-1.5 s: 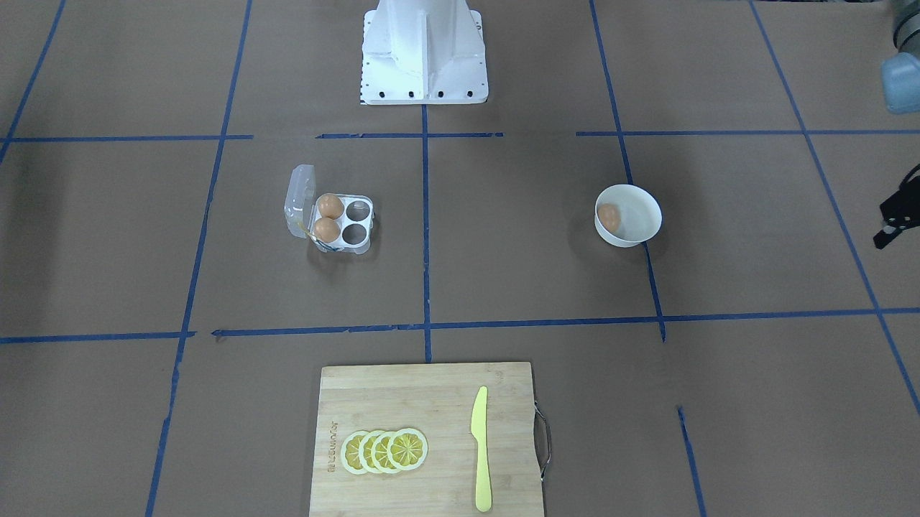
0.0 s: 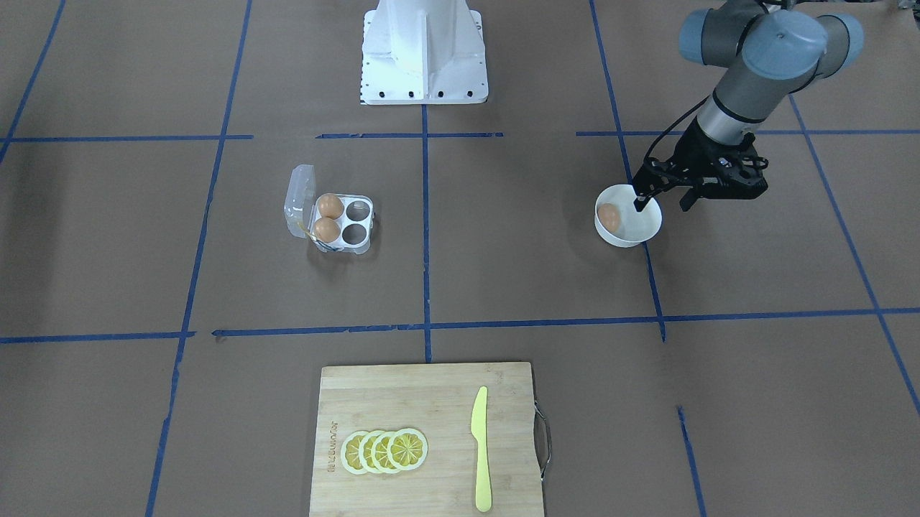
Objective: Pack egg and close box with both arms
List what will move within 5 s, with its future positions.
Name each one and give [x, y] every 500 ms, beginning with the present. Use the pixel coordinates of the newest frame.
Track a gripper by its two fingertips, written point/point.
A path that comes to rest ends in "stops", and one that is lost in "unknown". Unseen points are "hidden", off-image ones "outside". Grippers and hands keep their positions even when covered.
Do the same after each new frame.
robot's left gripper: [681, 209]/[639, 209] [663, 211]/[622, 210] [653, 218]/[614, 217] [647, 217]/[608, 215] [636, 213]/[599, 211] [637, 217]/[602, 215] [638, 218]/[604, 217] [637, 217]/[603, 216] [634, 217]/[604, 217] stops

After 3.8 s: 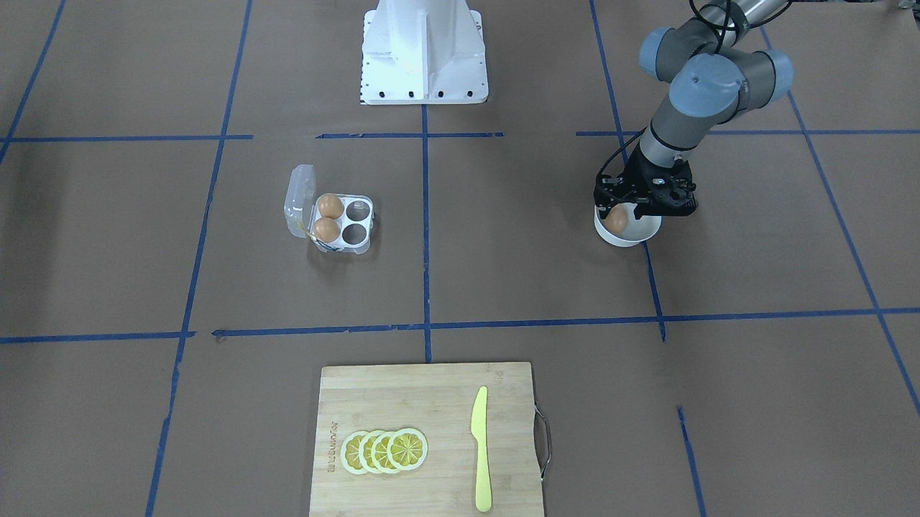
brown egg: [615, 220] [620, 216] [625, 212] [622, 207] [589, 199] [504, 204] [419, 210] [351, 216] [352, 224] [352, 233] [352, 233]
robot's left gripper: [635, 217]/[603, 216] [633, 219]/[607, 218] [633, 218]/[610, 218] [642, 205]/[619, 204] [592, 205]/[567, 203] [474, 220]/[448, 214] [389, 223]/[364, 213] [360, 220]/[336, 209] [356, 219]/[332, 207] [369, 219]/[324, 199] [396, 220]/[345, 202]

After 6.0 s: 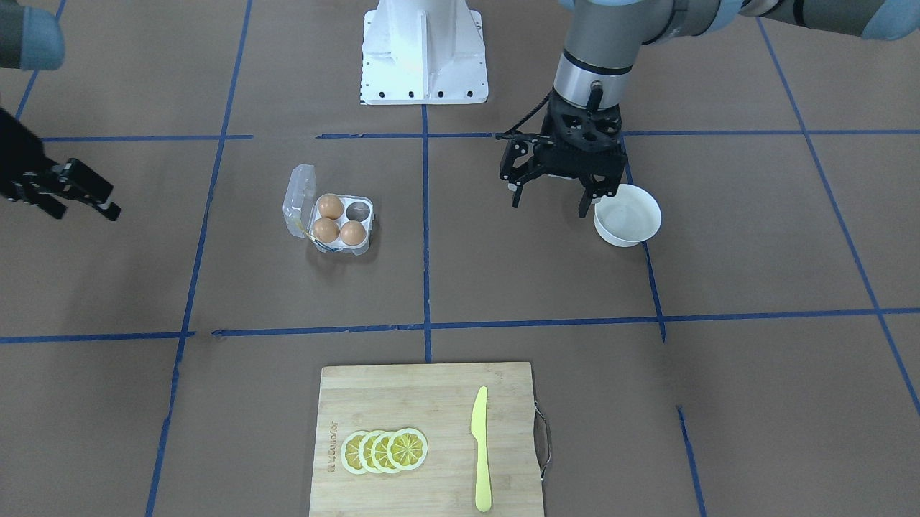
robot's left gripper: [578, 214]/[517, 204] [618, 225]/[556, 214] [631, 230]/[569, 219] [638, 232]/[577, 223] [653, 234]/[593, 224] [772, 242]/[710, 228] outside/[889, 236] outside outside outside outside
robot's right gripper: [115, 213]/[64, 212] [228, 188]/[197, 187] [267, 178]/[267, 178] [342, 184]/[342, 184] [379, 180]/[379, 180] [373, 186]/[339, 187] [190, 219]/[121, 225] outside outside outside outside

